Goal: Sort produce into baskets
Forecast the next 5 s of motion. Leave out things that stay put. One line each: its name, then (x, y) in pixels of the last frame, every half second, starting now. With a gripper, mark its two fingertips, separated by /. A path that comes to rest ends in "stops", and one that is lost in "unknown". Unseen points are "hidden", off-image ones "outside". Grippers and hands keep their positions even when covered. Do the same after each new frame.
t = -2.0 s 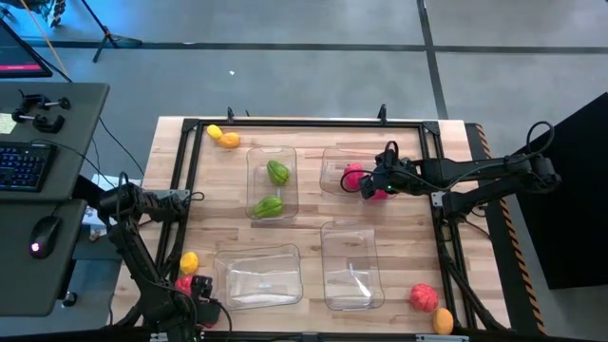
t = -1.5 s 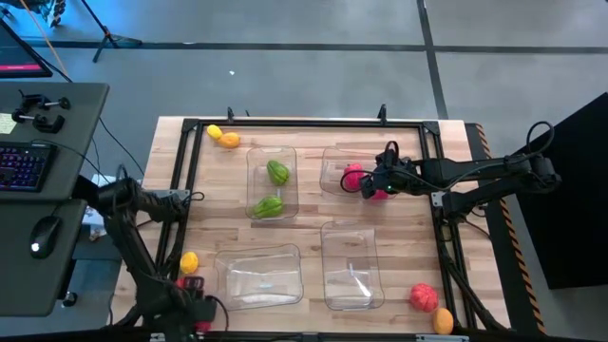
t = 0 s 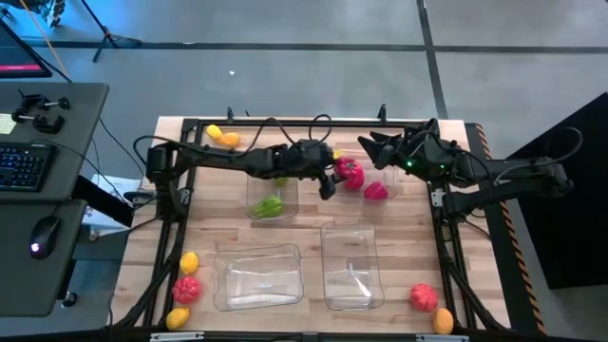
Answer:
pink bell pepper: (346, 168) (345, 175) (345, 181) (345, 186) stops
red ribbed tomato: (424, 297) (424, 297) (424, 297) (424, 297) (424, 297) (425, 298) (425, 301) (424, 303) (425, 307) (408, 298) (379, 253)
robot's left gripper: (340, 162)/(345, 176) (339, 152)/(345, 171) (322, 175)/(326, 197) (301, 176)/(309, 198) (295, 163)/(304, 186) (294, 160)/(304, 181) (294, 160)/(304, 181) (294, 160)/(304, 181) (294, 159)/(304, 181) (294, 157)/(304, 180) (285, 148)/(293, 173)
robot's right gripper: (359, 137)/(370, 133) (361, 136)/(374, 132) (365, 162)/(379, 156) (379, 222)/(392, 211) (405, 287)/(422, 274) (415, 304)/(433, 289) (414, 308)/(433, 293) (414, 312)/(433, 299) (410, 317)/(429, 303) (404, 322)/(418, 306) (359, 249)/(371, 239)

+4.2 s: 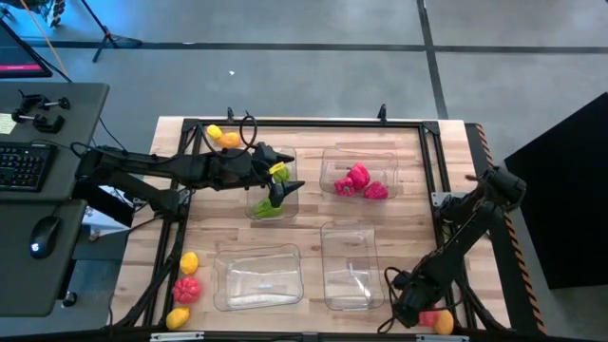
red ribbed tomato: (427, 313) (394, 289) (369, 230) (359, 241) (349, 252) (339, 263) stops
robot's left gripper: (294, 159)/(304, 182) (296, 153)/(305, 177) (276, 148)/(283, 171) (279, 163)/(284, 185) (277, 154)/(284, 173) (258, 217)/(268, 233) (191, 268)/(195, 294) (188, 276)/(180, 305) (188, 276)/(183, 304) stops
robot's right gripper: (413, 323)/(430, 307) (386, 301)/(398, 287) (355, 236)/(368, 226) (344, 231)/(361, 222) (338, 259)/(352, 241) (336, 261)/(346, 241) stops

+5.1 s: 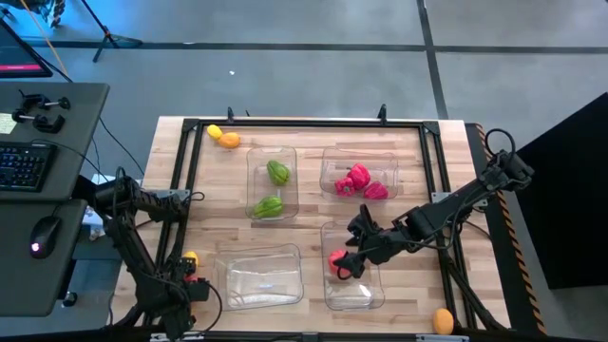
red ribbed tomato: (186, 287) (194, 275) (203, 264) (282, 257) (317, 252) (337, 247) (356, 242) (357, 247) stops
robot's left gripper: (190, 274)/(186, 302) (190, 278)/(188, 301) (195, 262)/(199, 279) (287, 251)/(287, 272) (351, 237)/(350, 261) (358, 225)/(362, 248) (353, 237)/(350, 262) (316, 208)/(315, 232) (312, 204)/(311, 227) (311, 205)/(311, 229) (308, 217)/(307, 241)
robot's right gripper: (333, 262)/(345, 245) (334, 265)/(345, 247) (335, 268)/(345, 249) (336, 241)/(340, 223) (349, 206)/(354, 185) (348, 207)/(354, 186) (352, 210)/(356, 189) (400, 302)/(414, 287) (430, 328)/(449, 308) (452, 324)/(455, 321) (459, 327)/(460, 326)

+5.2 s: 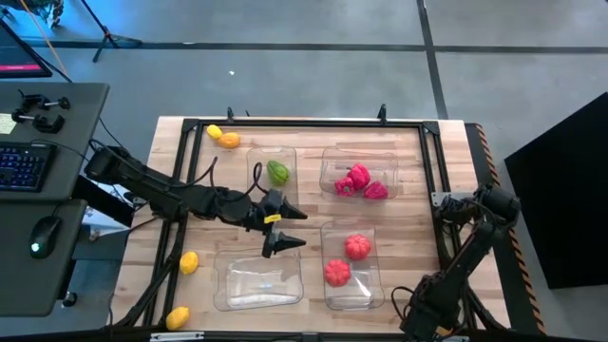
orange mango: (443, 322) hidden hidden hidden hidden (405, 284) (393, 273) (377, 259) (306, 270) (281, 272) (282, 283)
robot's left gripper: (308, 218)/(306, 242) (308, 218)/(307, 242) (308, 215)/(308, 239) (308, 215)/(308, 239) (307, 219)/(306, 243) (308, 223)/(305, 245) (288, 262)/(267, 284) (265, 225)/(251, 253) (263, 207)/(256, 235) stops
robot's right gripper: (460, 328)/(460, 328) (449, 325)/(449, 325) (429, 306)/(429, 306) (414, 290)/(414, 290) (420, 290)/(421, 289) (407, 295)/(422, 284) (400, 292)/(412, 281) (388, 263)/(394, 256) (295, 281)/(298, 270) (274, 275)/(279, 262) (272, 271)/(278, 255)

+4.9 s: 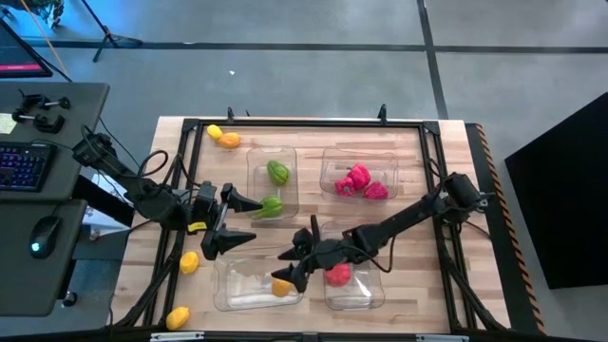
yellow lemon: (189, 263) (189, 263) (189, 263) (189, 263) hidden hidden hidden hidden hidden (243, 287) hidden
robot's left gripper: (263, 207)/(257, 235) (252, 240)/(253, 259) (189, 245)/(197, 268) (186, 243)/(191, 268) (181, 248)/(180, 275) (190, 241)/(186, 266) (199, 239)/(193, 264) (190, 242)/(188, 257) (225, 243)/(226, 262) (244, 278)/(242, 297) (247, 272)/(246, 291)
robot's right gripper: (272, 274)/(277, 259) (303, 244)/(309, 220) (323, 229)/(337, 208) (319, 235)/(334, 216) (318, 232)/(334, 215) (318, 232)/(334, 215) (318, 232)/(334, 215) (319, 233)/(334, 215) (324, 233)/(339, 213) stops

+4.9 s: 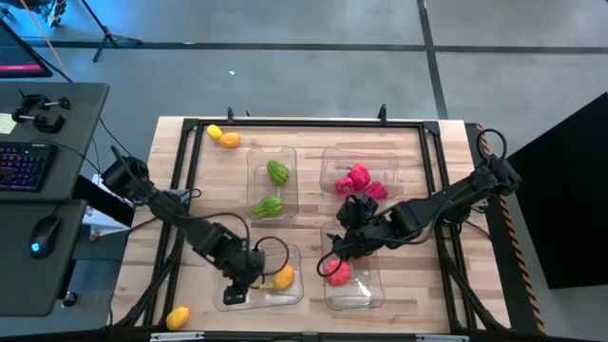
yellow lemon: hidden (256, 281) (255, 286) (255, 291) (255, 295) (256, 295) (257, 295) (257, 295) (257, 295) (257, 295) (270, 292)
yellow mango: (178, 317) (178, 317) (178, 317) (178, 317) (178, 317) (176, 319) (175, 320) (175, 320) (175, 320) (176, 320) (189, 313)
clear plastic basket: (258, 277) (258, 277) (258, 277) (258, 277) (258, 277) (260, 277) (262, 277) (262, 277) (262, 277) (262, 277) (275, 275)
robot's left gripper: (245, 274)/(244, 293) (250, 269)/(247, 291) (227, 266)/(226, 293) (186, 278)/(188, 305) (178, 286)/(186, 310) (176, 291)/(182, 315) (169, 296)/(175, 321) (168, 312)/(170, 321) (172, 324)/(172, 324) (173, 320)/(173, 320) (189, 290)/(189, 290)

